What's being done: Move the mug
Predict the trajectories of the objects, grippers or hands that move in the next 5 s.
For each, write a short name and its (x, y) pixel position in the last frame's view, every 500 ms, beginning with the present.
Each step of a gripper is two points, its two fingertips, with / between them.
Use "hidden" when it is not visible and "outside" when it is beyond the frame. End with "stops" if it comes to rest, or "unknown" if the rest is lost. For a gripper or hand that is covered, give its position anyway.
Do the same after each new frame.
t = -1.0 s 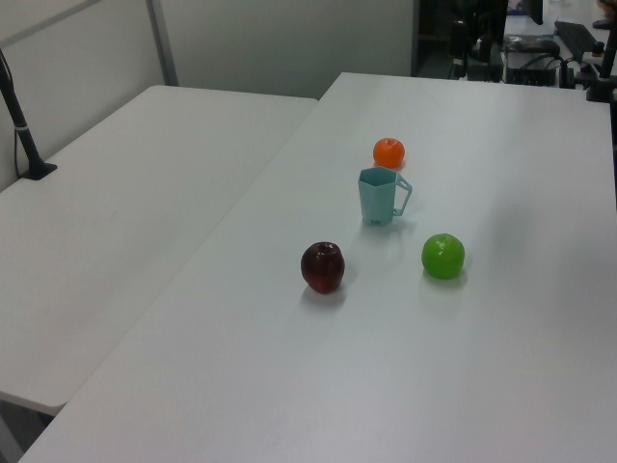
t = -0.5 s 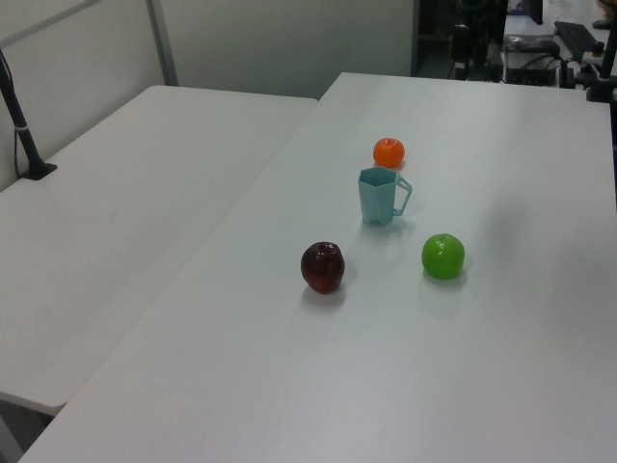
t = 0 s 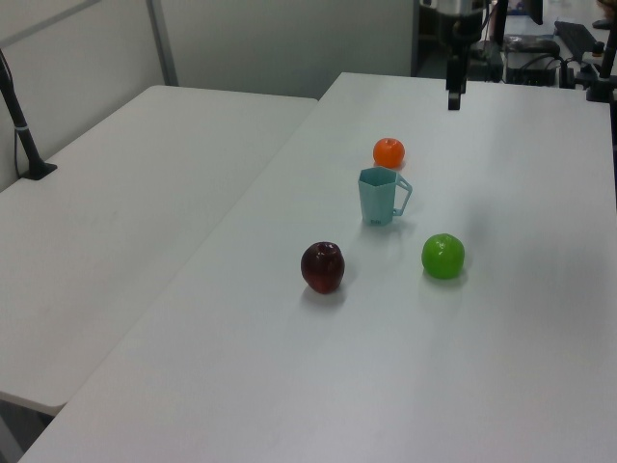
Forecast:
teal hexagonal mug: (381, 196) (381, 196) (381, 196) (382, 196) (380, 196) (379, 171) (406, 129) (438, 128) (453, 159) (458, 174) (460, 175)
gripper: (459, 96)/(454, 111) (421, 153)/(420, 172) (411, 180)/(412, 200) (411, 190)/(412, 201) (411, 194)/(412, 199) (409, 175)/(408, 181) (441, 127)/(439, 132) (473, 130)/(471, 135) (488, 163)/(486, 168) (491, 175)/(488, 180) (493, 167)/(486, 182)

